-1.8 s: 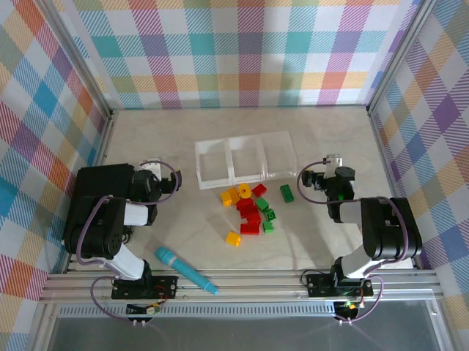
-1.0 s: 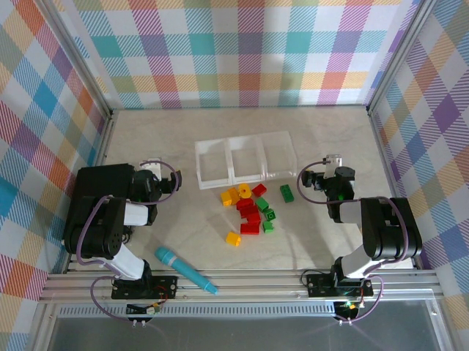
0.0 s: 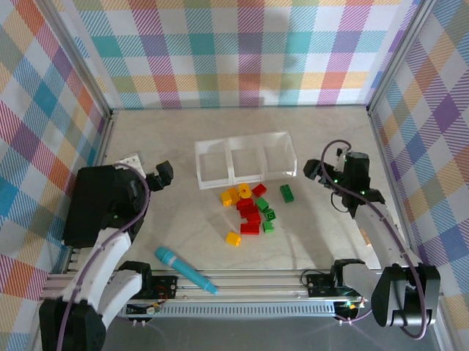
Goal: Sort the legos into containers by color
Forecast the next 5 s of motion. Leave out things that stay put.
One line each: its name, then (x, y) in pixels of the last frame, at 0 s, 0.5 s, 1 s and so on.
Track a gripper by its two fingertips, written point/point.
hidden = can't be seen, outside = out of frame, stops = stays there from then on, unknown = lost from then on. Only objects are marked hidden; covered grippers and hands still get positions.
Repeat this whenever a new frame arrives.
long green lego brick: (287, 193) (287, 193) (287, 193) (287, 193) (288, 194) (285, 181) (280, 161) (276, 159) (275, 163) stops
robot's left gripper: (140, 170)/(165, 163) (149, 193)/(172, 185) (143, 200)/(168, 190) (141, 199)/(166, 189) (142, 200)/(167, 190) stops
robot's right gripper: (308, 166)/(329, 175) (282, 197)/(303, 199) (281, 200)/(300, 200) (281, 194)/(296, 193) (283, 196)/(291, 195) (280, 172)/(287, 171) (269, 153)/(276, 151) (274, 156)/(282, 155) (272, 156)/(283, 155) (275, 185)/(291, 186) (267, 209)/(283, 209)

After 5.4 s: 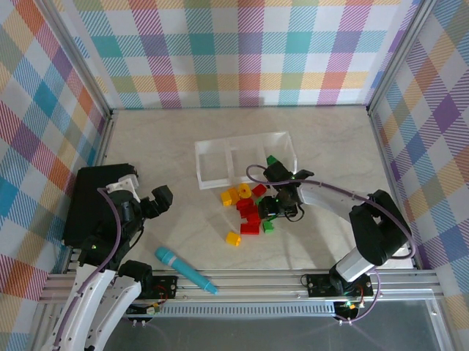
small dark green lego brick: (270, 215) (270, 215) (273, 215) hidden hidden hidden (278, 145) hidden (279, 148) stops
robot's left gripper: (142, 198)/(166, 189) (142, 198)/(166, 189) (143, 199)/(167, 189) (143, 199)/(167, 189) (145, 200)/(169, 190) (146, 200)/(170, 191) (148, 201)/(172, 192) (151, 200)/(175, 191) stops
robot's right gripper: (264, 216)/(279, 215) (264, 214)/(276, 213) (268, 215)/(277, 214) (274, 207)/(282, 205) (279, 153)/(287, 152) (274, 143)/(281, 142) (272, 146)/(283, 144) (276, 158)/(292, 158) (266, 212)/(286, 211) (264, 227)/(280, 226) (264, 229)/(279, 227)

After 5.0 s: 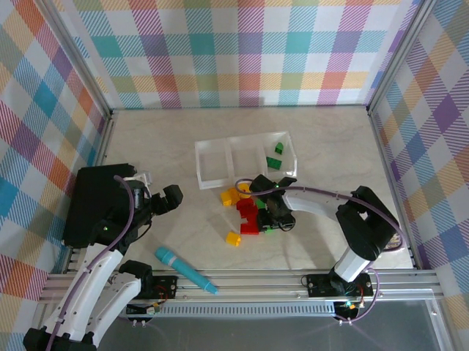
small green lego brick: (268, 227) (271, 226) (274, 195) (277, 161) (277, 150) (277, 155) hidden hidden (277, 156) stops
robot's left gripper: (154, 199)/(177, 190) (154, 199)/(178, 191) (155, 200)/(178, 191) (153, 199)/(177, 191) (152, 201)/(175, 192) (152, 200)/(176, 192) (160, 200)/(183, 193) (172, 201)/(195, 196) stops
robot's right gripper: (264, 229)/(279, 227) (267, 228)/(276, 226) (268, 205)/(276, 203) (272, 148)/(279, 147) (271, 145)/(279, 143) (269, 147)/(282, 145) (268, 171)/(284, 169) (261, 206)/(276, 200) (261, 209)/(275, 202) (261, 206)/(271, 201) (266, 204)/(273, 200)

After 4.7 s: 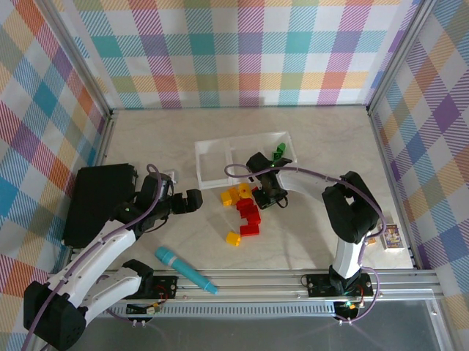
medium green lego brick: (263, 203) hidden hidden hidden hidden (270, 150) stops
robot's left gripper: (174, 200)/(198, 196) (173, 200)/(198, 197) (172, 199)/(197, 196) (170, 199)/(195, 196) (171, 200)/(195, 196) (171, 200)/(196, 196) (172, 201)/(196, 197) (190, 211)/(215, 208) (199, 206)/(225, 201) (213, 198)/(235, 195) (215, 200)/(232, 197)
robot's right gripper: (264, 204)/(270, 201) (271, 199)/(278, 196) (270, 166)/(277, 164) (271, 141)/(277, 139) (267, 144)/(273, 143) (266, 145)/(277, 143) (270, 149)/(281, 148) (277, 175)/(297, 177) (284, 183)/(308, 182) (293, 179)/(319, 180) (293, 179)/(318, 181)

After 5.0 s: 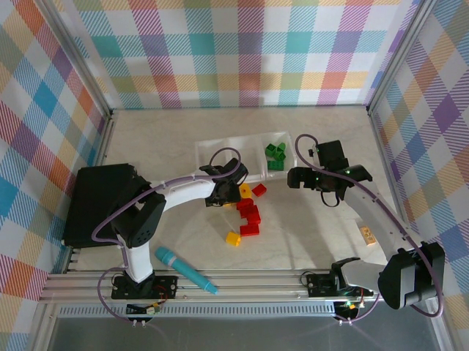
rounded yellow lego brick: (226, 199) (226, 199) hidden hidden hidden hidden (217, 167) stops
robot's left gripper: (215, 200)/(233, 197) (215, 199)/(229, 196) (214, 201)/(224, 199) (216, 199)/(223, 197) (215, 171)/(224, 170) (204, 163)/(213, 161) (210, 159)/(221, 157) (203, 188)/(226, 187) (215, 210)/(239, 220) (225, 228)/(242, 239) (225, 231)/(240, 240)
robot's right gripper: (293, 179)/(318, 181) (292, 179)/(318, 181) (292, 180)/(318, 181) (292, 180)/(317, 182) (291, 181)/(316, 182) (287, 181)/(312, 183) (287, 181)/(312, 183) stops

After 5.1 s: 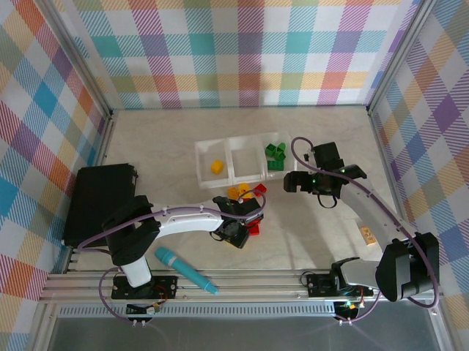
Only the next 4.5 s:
square yellow lego brick: (233, 238) hidden hidden (215, 151) (215, 150) (217, 154) stops
robot's left gripper: (226, 232)/(239, 240) (227, 233)/(237, 238) (218, 193)/(228, 195) (209, 154)/(219, 154) (207, 149)/(216, 148) (205, 150)/(223, 148) (200, 160)/(223, 159) (225, 196)/(247, 199) (240, 214)/(259, 227) (240, 222)/(251, 237)

